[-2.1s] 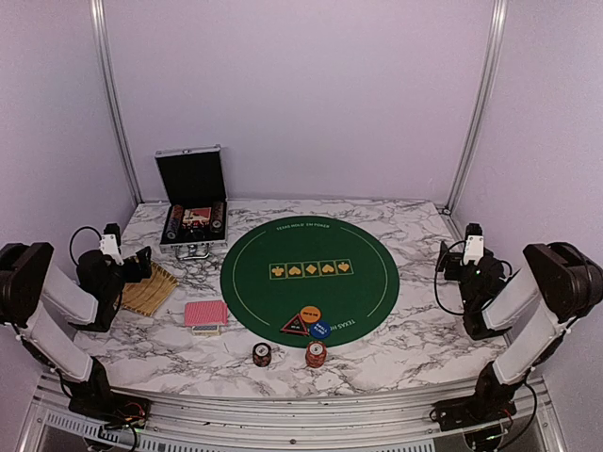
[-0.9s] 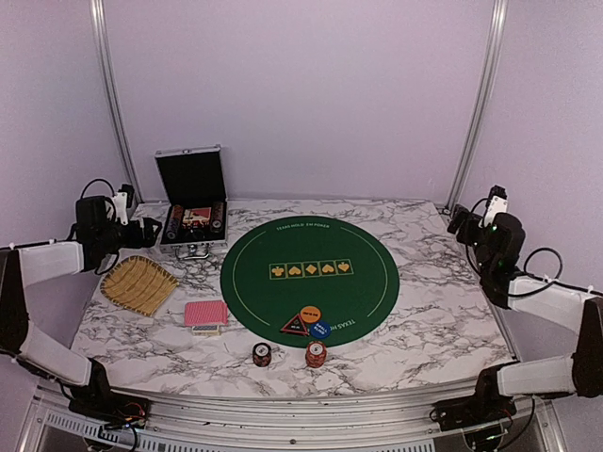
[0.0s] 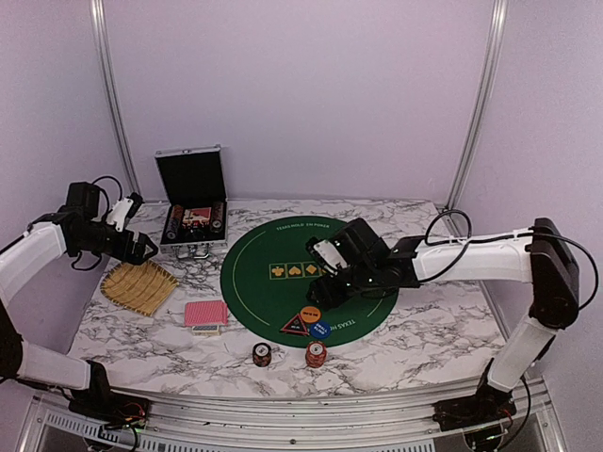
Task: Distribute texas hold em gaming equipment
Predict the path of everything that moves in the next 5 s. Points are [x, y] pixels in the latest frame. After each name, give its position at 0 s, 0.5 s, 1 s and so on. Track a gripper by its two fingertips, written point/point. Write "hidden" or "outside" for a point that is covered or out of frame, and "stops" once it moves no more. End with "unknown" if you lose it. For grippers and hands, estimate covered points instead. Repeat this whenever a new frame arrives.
red and black triangular all-in marker: [295, 326] [295, 326] [295, 326] [291, 325] [277, 315] [260, 298] [255, 282] stops
robot's left gripper: [132, 241]/[157, 250] [133, 225]/[158, 235] [133, 221]/[158, 231] [134, 217]/[159, 227] [133, 212]/[158, 222] [135, 217]/[159, 227] [148, 232]/[169, 244] [167, 249]/[185, 267] stops
robot's right gripper: [308, 297]/[329, 285] [286, 320]/[304, 306] [292, 337]/[306, 325] [293, 336]/[303, 328] [282, 329]/[291, 321] [264, 305]/[273, 299] [257, 283]/[266, 279] [262, 286]/[283, 274] [296, 322]/[323, 305] [299, 328]/[322, 313] [305, 317]/[321, 308]

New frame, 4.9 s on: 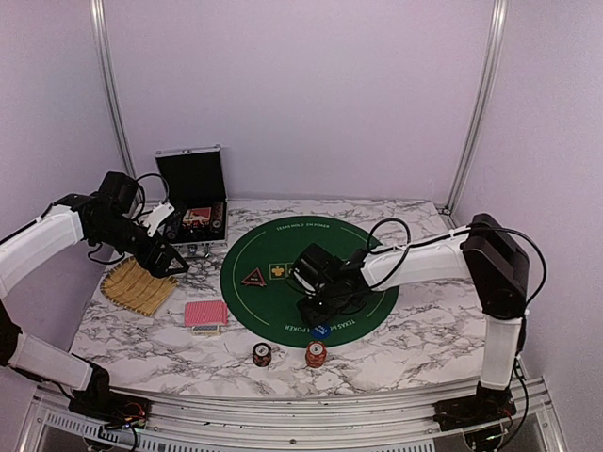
orange big blind button: hidden hidden [324, 269] [324, 269] hidden hidden hidden [308, 239] stops
robot's right gripper: [305, 318]/[321, 309] [308, 293]/[321, 286] [314, 255]/[325, 251] [309, 256]/[331, 249] [312, 286]/[335, 278] [312, 275]/[326, 271] [308, 257]/[320, 254] [307, 244]/[320, 242] [302, 267]/[324, 256] [306, 323]/[322, 306] [311, 329]/[326, 311]

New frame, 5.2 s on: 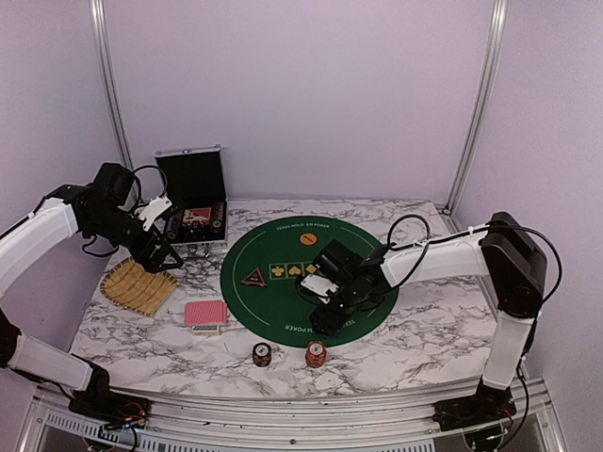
robot's right gripper: [315, 331]/[331, 313] [334, 325]/[348, 310] [327, 313]/[348, 294] [306, 342]/[328, 315] [304, 361]/[323, 334] [305, 360]/[321, 338] [305, 360]/[320, 339] [309, 360]/[320, 344] stops

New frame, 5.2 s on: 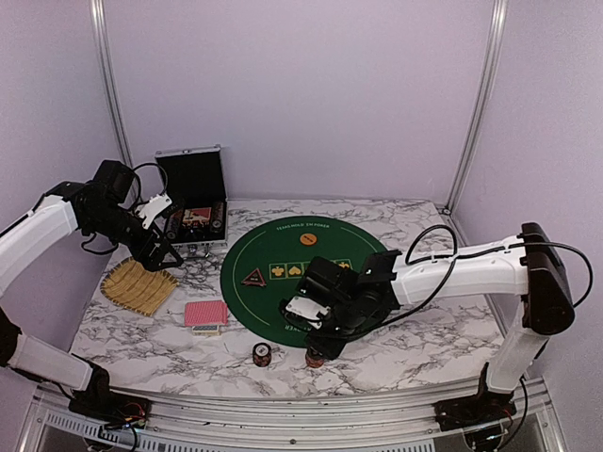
red poker chips: hidden [313, 309] hidden hidden hidden [331, 247] hidden [331, 247] stops
robot's right gripper: [310, 356]/[319, 343] [308, 291]/[320, 281] [323, 243]/[335, 238] [323, 241]/[334, 238] [325, 245]/[336, 242] [322, 241]/[340, 235] [315, 248]/[342, 234] [293, 338]/[318, 308] [304, 362]/[325, 335] [305, 362]/[322, 340] [309, 361]/[320, 346]

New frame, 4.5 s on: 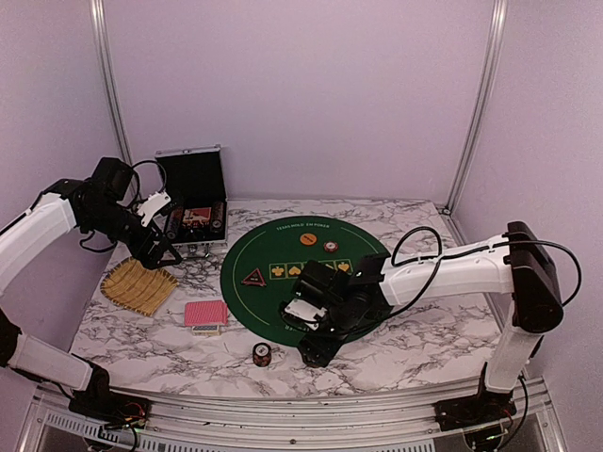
red poker chips: hidden hidden hidden hidden [293, 328] hidden hidden hidden hidden [253, 298] [253, 298]
red poker chips: hidden hidden hidden hidden [293, 330] hidden hidden hidden [264, 310] stops
robot's right gripper: [305, 363]/[322, 341] [309, 360]/[320, 346] [309, 358]/[318, 346] [307, 357]/[316, 345] [301, 349]/[311, 337] [255, 312]/[266, 302] [249, 299]/[260, 292] [244, 302]/[261, 291] [247, 297]/[263, 286] [276, 313]/[299, 294] [299, 364]/[322, 340]

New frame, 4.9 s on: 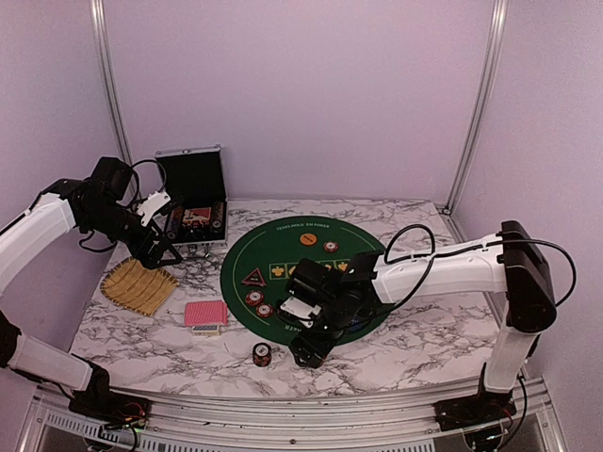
robot's right gripper: [298, 363]/[321, 339] [306, 366]/[324, 345] [306, 365]/[323, 347] [311, 361]/[320, 351] [313, 357]/[322, 346] [336, 318]/[348, 310] [363, 312]/[375, 306] [365, 316]/[378, 310] [362, 307]/[379, 299] [301, 296]/[328, 277] [252, 349]/[272, 321]

